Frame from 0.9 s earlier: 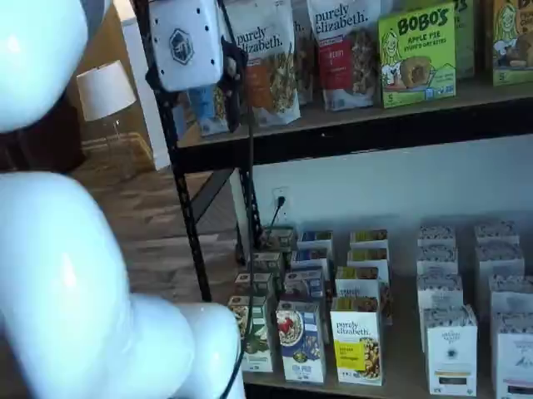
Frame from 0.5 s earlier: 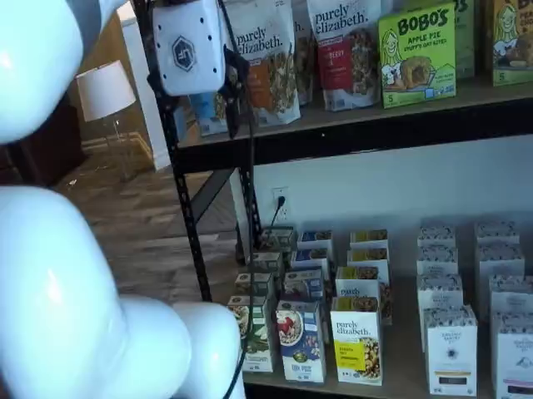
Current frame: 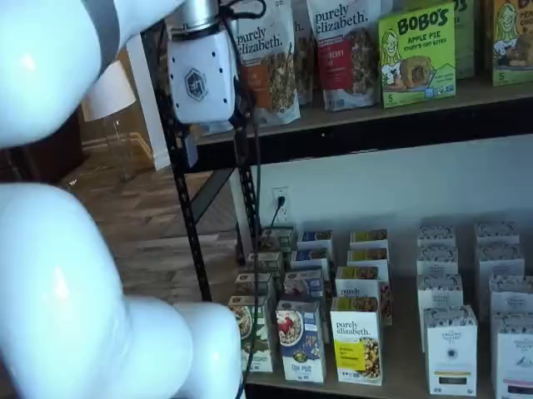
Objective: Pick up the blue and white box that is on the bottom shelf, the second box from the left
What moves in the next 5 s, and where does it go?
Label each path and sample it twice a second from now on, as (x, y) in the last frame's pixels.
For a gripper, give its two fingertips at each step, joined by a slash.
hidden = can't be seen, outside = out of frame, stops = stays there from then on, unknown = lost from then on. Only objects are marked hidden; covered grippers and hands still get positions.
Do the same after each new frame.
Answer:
gripper: (193, 158)/(240, 156) (201, 188)/(245, 187) (210, 223)/(250, 222) (217, 247)/(256, 247) (224, 261)/(261, 260) (229, 269)/(265, 270) (234, 282)/(269, 282) (242, 296)/(277, 296) (248, 300)/(282, 301) (250, 300)/(283, 300) (255, 303)/(285, 303)

